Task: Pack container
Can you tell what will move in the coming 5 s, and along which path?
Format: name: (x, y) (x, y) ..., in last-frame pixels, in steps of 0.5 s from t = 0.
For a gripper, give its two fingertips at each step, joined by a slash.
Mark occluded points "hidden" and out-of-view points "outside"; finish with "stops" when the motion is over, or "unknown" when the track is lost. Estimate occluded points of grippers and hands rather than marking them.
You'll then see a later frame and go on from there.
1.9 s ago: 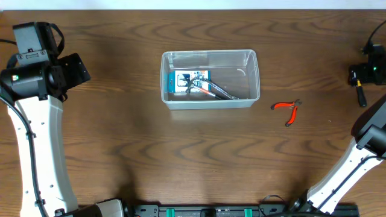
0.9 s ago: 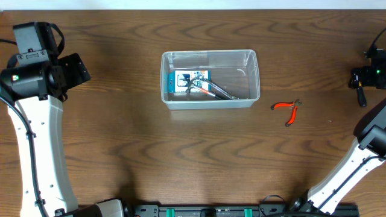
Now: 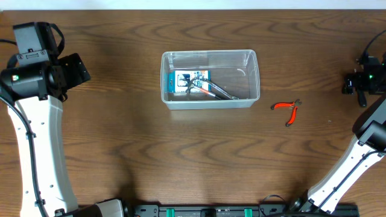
black and yellow screwdriver: (360, 92) (360, 92) (360, 92) (360, 92) (360, 92) (360, 92) (361, 90) (364, 82) (340, 46) (282, 22) (222, 40)
robot's right gripper: (345, 91)/(373, 93) (345, 92)/(373, 93) (344, 90)/(371, 91) (346, 88)/(373, 89) (349, 91)/(372, 92) (357, 91)/(367, 92) (361, 91)/(365, 91) (364, 83)/(368, 83) (347, 43)/(351, 43) (275, 24)/(278, 22) (218, 45)/(220, 42)

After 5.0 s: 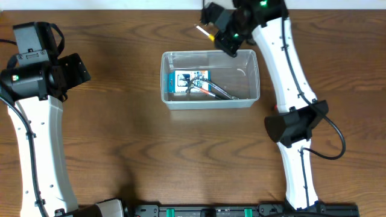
black and yellow screwdriver: (218, 42) (216, 64) (220, 85) (229, 93) (235, 93) stops
robot's right gripper: (216, 46)/(218, 43) (215, 70)/(217, 66) (217, 85)/(218, 81) (220, 89)/(230, 69) (218, 64)/(233, 43) (264, 59)/(295, 45) (287, 54)/(322, 57) (334, 88)/(370, 109) (312, 108)/(340, 128) (302, 108)/(326, 128) (302, 104)/(322, 126)

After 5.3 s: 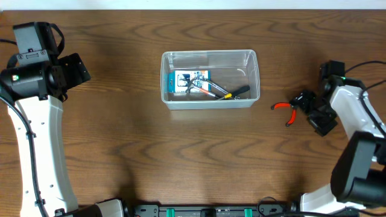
robot's right gripper: (294, 109)/(315, 130) (286, 107)/(308, 126) (286, 108)/(308, 127) (287, 109)/(309, 127) (286, 107)/(308, 125) (286, 109)/(308, 127) stops

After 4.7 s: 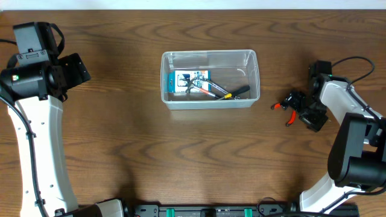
robot's right gripper: (286, 109)/(308, 127) (286, 110)/(308, 127) (286, 110)/(308, 127) (289, 112)/(305, 124) (289, 113)/(304, 124) (289, 113)/(304, 125) (290, 114)/(303, 124) (292, 116)/(300, 122) (293, 116)/(300, 121) stops

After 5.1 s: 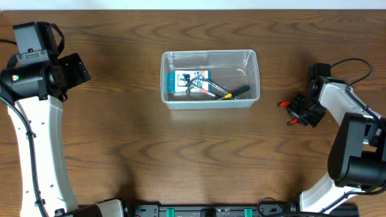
red-handled pliers: (293, 110) (293, 110) (294, 108) (296, 88) (285, 86) (269, 99) stops
robot's right gripper: (294, 118)/(298, 121) (295, 118)/(298, 121) (296, 118)/(299, 120) (305, 91)/(309, 92) (276, 65)/(282, 65) (273, 66)/(281, 66) (272, 77)/(286, 80) (265, 89)/(280, 94) (278, 93)/(293, 97) (273, 103)/(289, 105) (275, 103)/(290, 104)

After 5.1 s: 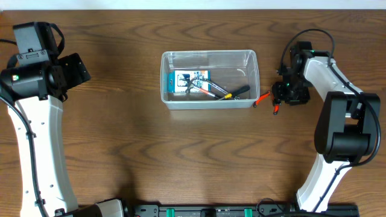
red-handled pliers: (269, 99) (270, 99) (271, 99) (271, 100) (274, 85) (280, 61) (250, 60) (228, 63) (225, 71) (225, 83) (225, 86)
robot's right gripper: (274, 105)/(290, 104) (270, 105)/(284, 104) (274, 104)/(279, 103) (276, 104)/(277, 103) (279, 88)/(280, 88) (285, 62)/(287, 62) (253, 60)/(254, 60) (233, 64)/(234, 63) (231, 72)/(232, 72) (229, 86)/(231, 84) (226, 85)/(232, 82)

